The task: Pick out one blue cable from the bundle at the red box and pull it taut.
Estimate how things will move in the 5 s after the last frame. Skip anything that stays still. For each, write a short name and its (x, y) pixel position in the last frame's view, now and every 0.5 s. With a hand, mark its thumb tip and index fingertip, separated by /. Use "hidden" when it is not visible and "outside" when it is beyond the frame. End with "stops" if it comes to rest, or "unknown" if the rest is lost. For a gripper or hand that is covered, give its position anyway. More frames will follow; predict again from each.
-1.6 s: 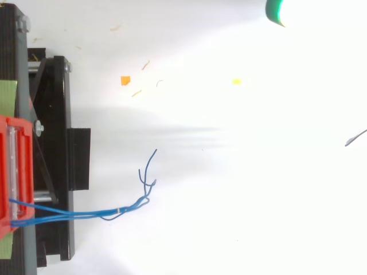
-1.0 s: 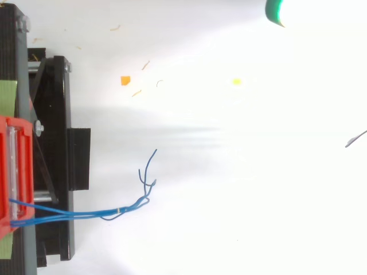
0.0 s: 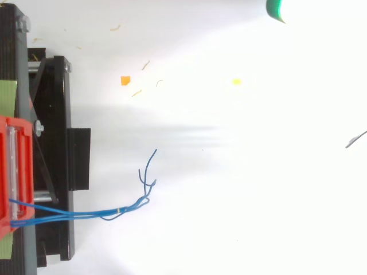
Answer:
robot hand with glowing fingertips: (366, 71)/(284, 22) (366, 71)/(284, 22) (366, 71)/(284, 22) (366, 71)/(284, 22) (366, 72)/(284, 23) (366, 81)/(283, 32) (366, 104)/(274, 55) (366, 140)/(246, 93) (351, 159)/(223, 119) (317, 149)/(206, 111) (283, 159)/(182, 118)

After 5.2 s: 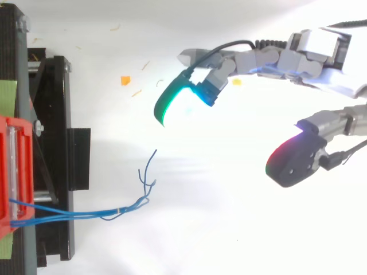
blue cable: (102, 211) (102, 211) (102, 211) (102, 211) (102, 211) (102, 211) (101, 216) (101, 220) (103, 224) (105, 227) (106, 236)
blue cable: (93, 215) (93, 215) (93, 215) (93, 215) (93, 215) (93, 215) (93, 218) (93, 222) (95, 225) (96, 228) (97, 236)
blue cable: (95, 217) (95, 217) (95, 217) (95, 217) (95, 217) (95, 217) (94, 221) (94, 225) (95, 227) (97, 230) (98, 237)
robot hand with glowing fingertips: (264, 171)/(167, 128) (235, 172)/(152, 128) (208, 178)/(137, 132) (189, 199)/(128, 154) (167, 222)/(108, 178) (145, 245)/(89, 202) (140, 249)/(90, 209) (135, 253)/(91, 218) (129, 258)/(92, 229) (123, 262)/(93, 240) (120, 261)/(97, 250)

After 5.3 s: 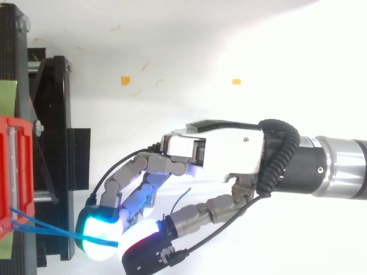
blue cable: (107, 241) (108, 242) (110, 235) (109, 230) (110, 216) (110, 199) (111, 198) (112, 197) (112, 196) (112, 194) (111, 192)
blue cable: (97, 241) (99, 242) (100, 236) (99, 232) (100, 218) (99, 204) (99, 204) (100, 204) (99, 203) (94, 202) (90, 203)
blue cable: (98, 242) (99, 244) (100, 238) (100, 234) (100, 221) (99, 209) (82, 221) (64, 233) (53, 243) (67, 243) (76, 242)
robot hand with glowing fingertips: (119, 260)/(100, 257) (128, 270)/(99, 259) (133, 271)/(107, 254) (131, 259)/(108, 250) (129, 236)/(114, 234) (128, 219)/(115, 217) (135, 223)/(118, 216) (143, 227)/(121, 216) (147, 229)/(123, 215) (138, 221)/(121, 212) (133, 217)/(121, 210)

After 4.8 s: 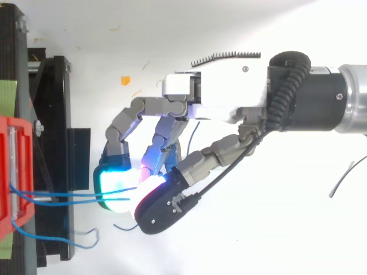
blue cable: (111, 192) (111, 192) (111, 192) (112, 193) (112, 190) (112, 189) (116, 188) (131, 175) (139, 168) (139, 170) (139, 172)
blue cable: (92, 201) (88, 205) (89, 214) (92, 226) (90, 232) (89, 236) (92, 234) (92, 222) (90, 217) (87, 220) (88, 221)
blue cable: (76, 243) (76, 240) (77, 237) (78, 234) (77, 234) (78, 234) (81, 232) (82, 223) (81, 220) (79, 222) (78, 223)
robot hand with glowing fingertips: (132, 217)/(120, 210) (133, 217)/(121, 210) (138, 220)/(123, 211) (141, 217)/(125, 210) (130, 205)/(122, 208) (125, 200)/(122, 207) (133, 200)/(129, 206) (164, 187)/(160, 192) (182, 180)/(178, 185) (179, 182)/(175, 189) (177, 186)/(170, 193)

